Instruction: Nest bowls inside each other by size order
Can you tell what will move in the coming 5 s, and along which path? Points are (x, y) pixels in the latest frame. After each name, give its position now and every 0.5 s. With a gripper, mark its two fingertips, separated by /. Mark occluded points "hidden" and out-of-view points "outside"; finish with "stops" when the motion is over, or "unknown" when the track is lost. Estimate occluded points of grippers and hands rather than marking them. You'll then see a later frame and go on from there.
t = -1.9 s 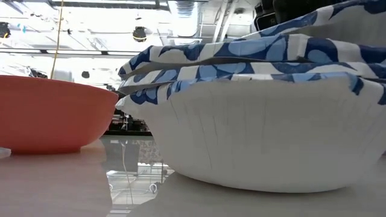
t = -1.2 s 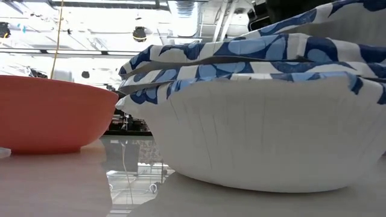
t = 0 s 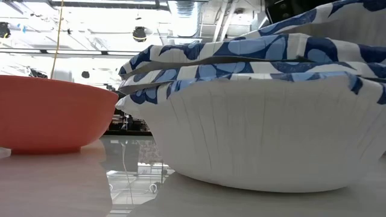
blue-patterned paper bowl: (343, 64) (343, 64) (343, 64) (323, 64) (303, 65) (271, 80) stops
robot's left gripper: outside outside outside outside outside outside outside (103, 2)/outside (100, 63)/(104, 64) (88, 92)/(92, 94) (89, 107)/(93, 110)
robot's right gripper: (291, 63)/(296, 79) (290, 59)/(294, 76) (288, 62)/(292, 77) (285, 62)/(290, 77) (286, 66)/(292, 80) (280, 75)/(287, 88) (239, 47)/(250, 64) (224, 51)/(236, 64) (226, 56)/(237, 68) (227, 60)/(238, 71) (224, 64)/(236, 75)

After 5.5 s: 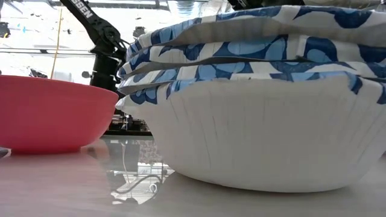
orange bowl: hidden hidden (96, 70) (113, 70) (133, 73) (148, 74) hidden hidden hidden hidden hidden
robot's left gripper: (87, 124)/(87, 124) (84, 107)/(84, 107) (84, 71)/(84, 71) (87, 73)/(87, 73) (110, 79)/(110, 79) (126, 75)/(126, 75) (125, 79)/(125, 79) (129, 80)/(129, 80) (136, 79)/(136, 79) (140, 76)/(140, 76) (147, 72)/(147, 72)
robot's right gripper: (223, 66)/(234, 76) (227, 74)/(240, 83) (211, 70)/(223, 80) (198, 59)/(209, 71) (190, 40)/(200, 51) (184, 56)/(193, 63) (186, 53)/(195, 59) (185, 54)/(195, 59) (185, 54)/(194, 60) (185, 54)/(195, 60) (197, 65)/(205, 69)

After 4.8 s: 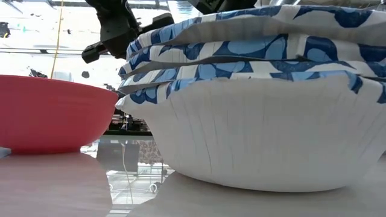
orange bowl: hidden hidden hidden hidden (199, 27) (235, 28) (258, 31) (261, 35) (262, 37) stops
robot's left gripper: (146, 73)/(146, 73) (156, 70)/(156, 70) (171, 52)/(163, 58) outside outside outside outside (85, 5)/outside (92, 25)/(88, 14) (64, 84)/(66, 77) (53, 110)/(54, 105)
robot's right gripper: (190, 59)/(199, 64) (203, 68)/(204, 69) (210, 76)/(210, 76) (214, 79)/(214, 79) (213, 58)/(213, 59) (250, 70)/(250, 71) (253, 74)/(259, 81) (249, 16)/(257, 35) (255, 11)/(262, 30) (257, 8)/(264, 27) (257, 8)/(264, 27)

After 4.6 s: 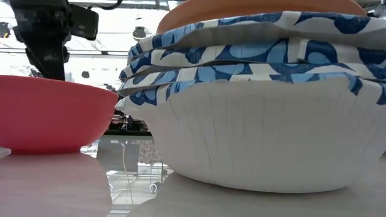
red bowl: (42, 114) (42, 114) (94, 81) (145, 48) (177, 30) (178, 34) (183, 40) (194, 31) (199, 29) stops
robot's left gripper: (64, 87)/(65, 80) (52, 110)/(53, 106) (68, 88)/(68, 88) (130, 38)/(130, 38) (134, 29)/(134, 29) (134, 27)/(134, 27) (146, 32)/(146, 32) (152, 19)/(152, 19) (155, 16)/(155, 16) (163, 7)/(165, 9) outside
robot's right gripper: (257, 8)/(264, 27) (257, 8)/(264, 27) (271, 30)/(280, 43) (229, 22)/(240, 32) (199, 4)/(209, 12) (189, 14)/(199, 19) (183, 18)/(193, 20) (185, 28)/(195, 29) (192, 37)/(195, 37) (194, 44)/(194, 44) (187, 51)/(187, 52)

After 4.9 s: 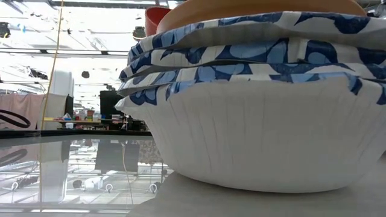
red bowl: (200, 31) hidden hidden (265, 6) (277, 10) hidden hidden hidden hidden hidden hidden
robot's right gripper: (190, 50)/(190, 50) (191, 16)/(191, 16) (238, 19)/(238, 19) (255, 57)/(255, 58) (260, 61)/(261, 66) (249, 47)/(254, 66) outside/(249, 12) outside outside outside outside

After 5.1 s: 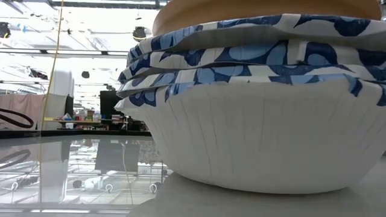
robot's left gripper: outside outside outside (79, 4)/outside (55, 10)/outside (10, 35)/outside outside outside outside (19, 131)/(19, 131) (78, 121)/(78, 121)
robot's right gripper: outside outside outside (270, 37)/(270, 37) (260, 43)/(260, 44) (260, 37)/(260, 40) (260, 36)/(260, 38) (259, 35)/(259, 38) outside outside outside

